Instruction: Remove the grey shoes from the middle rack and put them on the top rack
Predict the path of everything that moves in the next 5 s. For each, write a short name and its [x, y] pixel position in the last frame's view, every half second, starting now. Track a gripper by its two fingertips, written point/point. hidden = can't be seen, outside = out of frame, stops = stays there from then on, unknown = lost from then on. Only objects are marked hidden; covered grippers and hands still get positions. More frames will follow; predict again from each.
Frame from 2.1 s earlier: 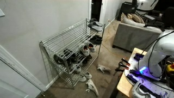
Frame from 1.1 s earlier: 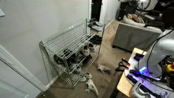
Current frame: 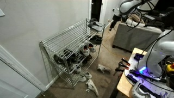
gripper: [113, 28]/[110, 31] [113, 28]/[110, 31] [108, 35]/[104, 39] [105, 38]/[101, 41] [104, 39]/[100, 42] [104, 39]/[100, 42] [103, 43]/[98, 46] [99, 44]/[94, 47] [96, 44]/[90, 46] [93, 46]/[88, 48] [93, 47]/[88, 50]

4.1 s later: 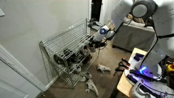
gripper: [95, 44]/[90, 46] [93, 47]/[88, 49] [93, 47]/[88, 49] [94, 46]/[89, 48] [95, 46]/[90, 47] [94, 46]/[89, 48] [93, 46]/[88, 48] [92, 45]/[87, 47] [91, 46]/[86, 48] [92, 47]/[87, 49] [92, 48]/[88, 50]

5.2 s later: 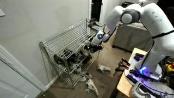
grey sneaker with orange lining: [85, 50] [86, 50] [87, 50] [88, 51] [93, 53] [98, 54] [100, 53] [101, 52] [101, 49] [101, 43] [103, 41]
grey sneaker with orange lining: [90, 47] [91, 47] [92, 47] [93, 48] [98, 50] [103, 51] [106, 50] [106, 48] [107, 45] [107, 38] [108, 35]
gripper: [91, 48]/[88, 50] [90, 49]/[89, 49] [91, 49]/[90, 49] [94, 50]/[94, 50] [99, 52]/[99, 53] [105, 53]/[104, 53] [107, 51]/[106, 51] [107, 50]/[106, 51] [108, 49]/[107, 49] [108, 42]/[107, 42] [109, 37]/[108, 38]

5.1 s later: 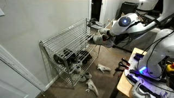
grey sneaker with orange lining: [103, 41] [107, 38] [109, 35] [102, 31] [91, 30] [82, 30] [78, 32] [78, 34] stops
grey sneaker with orange lining: [108, 35] [111, 31] [113, 27] [108, 24] [96, 23] [88, 24] [84, 27] [85, 31] stops
gripper: [109, 37]/[109, 38] [113, 36]/[112, 37] [116, 30]/[115, 31] [111, 27]/[110, 28] [98, 26]/[97, 27] [88, 27]/[87, 27] [85, 30]/[84, 31] [86, 30]/[83, 31] [87, 28]/[82, 31] [92, 25]/[86, 28] [95, 23]/[89, 25]

